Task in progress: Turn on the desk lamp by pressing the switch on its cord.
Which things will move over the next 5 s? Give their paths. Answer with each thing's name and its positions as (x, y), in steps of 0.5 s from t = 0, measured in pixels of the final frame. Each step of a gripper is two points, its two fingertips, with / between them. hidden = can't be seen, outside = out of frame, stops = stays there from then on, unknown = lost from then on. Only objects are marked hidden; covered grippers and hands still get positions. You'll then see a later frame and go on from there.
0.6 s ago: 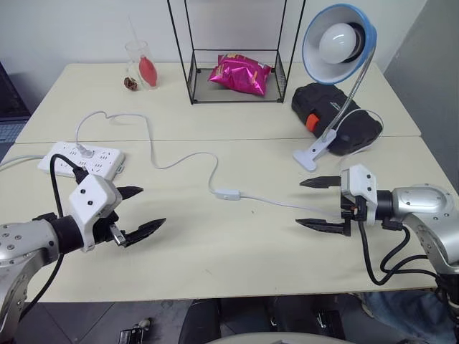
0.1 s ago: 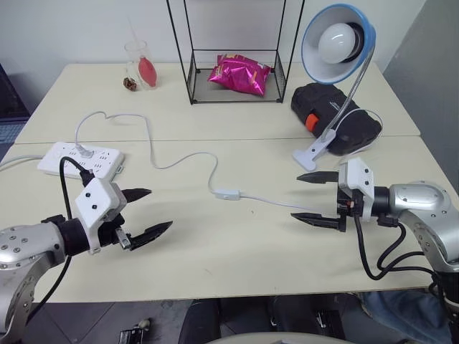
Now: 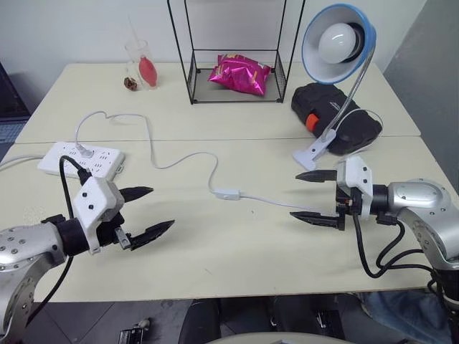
white inline cord switch: (227, 194) (227, 194) (227, 194) (227, 194) (226, 194) (224, 189) (220, 192) stops
left gripper: (153, 189)/(175, 220) (158, 193)/(177, 227) (164, 198)/(179, 234) (164, 199)/(179, 235) (164, 199)/(179, 236) (188, 176)/(203, 212) (204, 175)/(216, 207) (213, 179)/(222, 201) (218, 188)/(222, 199) (216, 183)/(222, 201) (207, 177)/(217, 204)
right gripper: (295, 177)/(289, 213) (265, 176)/(261, 209) (238, 177)/(236, 207) (236, 184)/(233, 204) (233, 191)/(231, 200) (232, 186)/(230, 196) (228, 187)/(227, 199) (227, 188)/(225, 200) (228, 187)/(227, 198) (227, 188)/(225, 199) (229, 184)/(227, 198)

